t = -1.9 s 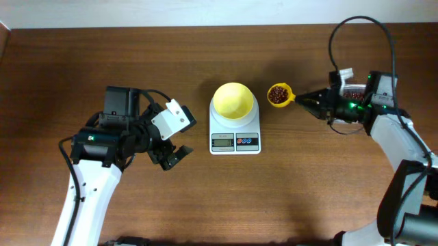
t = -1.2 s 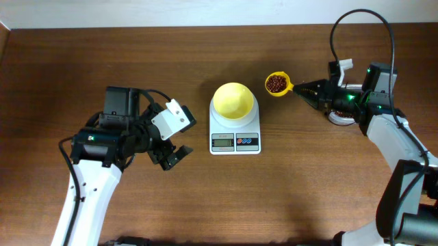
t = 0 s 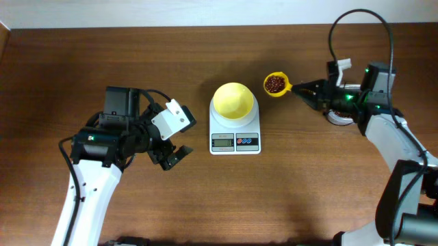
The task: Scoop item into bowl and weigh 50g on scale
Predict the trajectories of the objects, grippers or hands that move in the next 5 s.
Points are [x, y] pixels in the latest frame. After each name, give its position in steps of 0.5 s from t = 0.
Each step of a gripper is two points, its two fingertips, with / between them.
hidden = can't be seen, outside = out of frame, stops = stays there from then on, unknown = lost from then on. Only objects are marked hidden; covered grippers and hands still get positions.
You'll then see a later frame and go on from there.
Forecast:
yellow measuring scoop: [281, 85] [261, 89] [248, 92] stops
robot's right gripper: [292, 89]/[292, 89] [264, 94]/[264, 94] [259, 95]/[259, 95] stops

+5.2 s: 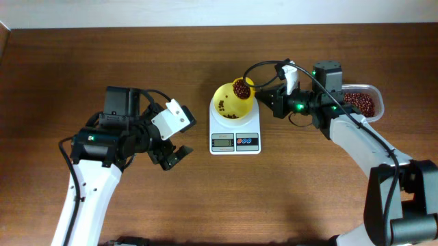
robot's right gripper: [256, 94]/[256, 94] [256, 92]/[256, 92] [254, 90]/[254, 90] [252, 94]/[252, 94] [249, 93]/[249, 93] [250, 93]/[250, 93] [247, 98]/[247, 98] [250, 102]/[250, 102] [245, 100]/[245, 100] [248, 90]/[248, 90] [350, 89]/[350, 89]

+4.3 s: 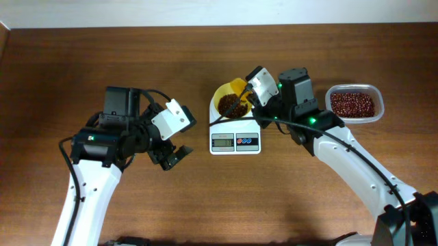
yellow measuring scoop: [242, 90] hidden hidden hidden hidden [357, 101] [352, 96] [284, 81] [249, 91] [248, 84] [249, 84]
robot's right gripper: [248, 97]/[249, 97] [293, 71]/[293, 71] [349, 108]/[350, 108] [338, 107]/[338, 107] [355, 108]/[355, 109] [366, 106]/[366, 106] [359, 100]/[359, 100] [296, 84]/[296, 84] [259, 95]/[259, 95] [258, 89]/[258, 89] [259, 89]/[259, 89]

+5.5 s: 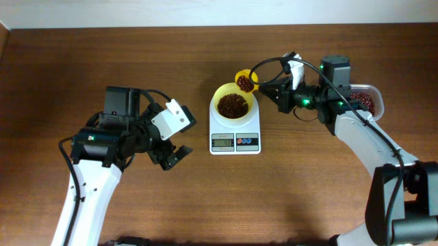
yellow measuring scoop: [250, 82] [249, 79] [249, 81] [248, 83] [246, 83] [245, 83] [245, 85] [245, 87] stops
robot's right gripper: [260, 87]/[260, 87] [259, 84]/[259, 83] [257, 87]/[257, 87] [257, 89]/[257, 89] [256, 85]/[256, 85] [256, 89]/[256, 89] [254, 89]/[254, 89] [254, 91]/[254, 90] stops

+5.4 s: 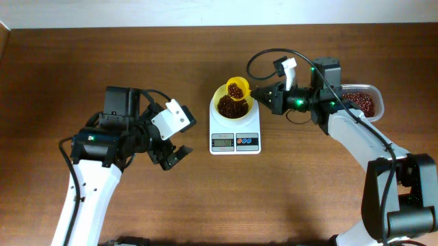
yellow measuring scoop: [242, 90] [285, 67] [350, 78] [368, 99] [380, 94] [388, 91] [351, 120] [314, 149] [285, 173] [289, 176] [293, 176]
robot's right gripper: [252, 93]/[252, 93] [292, 60]/[292, 60] [362, 87]/[362, 87] [366, 107]/[366, 107] [383, 100]/[383, 100] [387, 99]/[387, 99] [351, 90]/[351, 90] [313, 144]/[313, 144] [295, 176]/[296, 177] [291, 173]/[299, 180] [296, 163]/[306, 168]

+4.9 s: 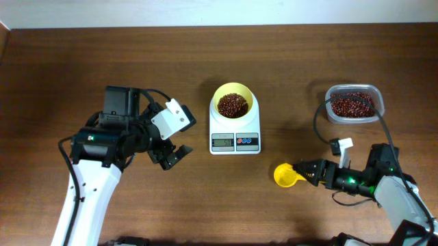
yellow measuring scoop: [290, 176] [302, 174] [314, 172] [326, 169] stops
robot's left gripper: [172, 119]/[191, 150] [172, 119]/[191, 150] [172, 119]/[191, 150] [172, 119]/[191, 150] [172, 119]/[191, 150] [172, 119]/[191, 150] [172, 119]/[191, 150] [172, 119]/[191, 150] [172, 119]/[191, 150] [172, 121]/[191, 152] [125, 147]/[164, 161]
robot's right gripper: [294, 167]/[305, 170] [329, 142]/[341, 151] [328, 131]/[348, 119] [298, 123]/[323, 120] [294, 139]/[325, 132] [298, 154]/[330, 142] [301, 151]/[335, 140] [299, 153]/[333, 146] stops

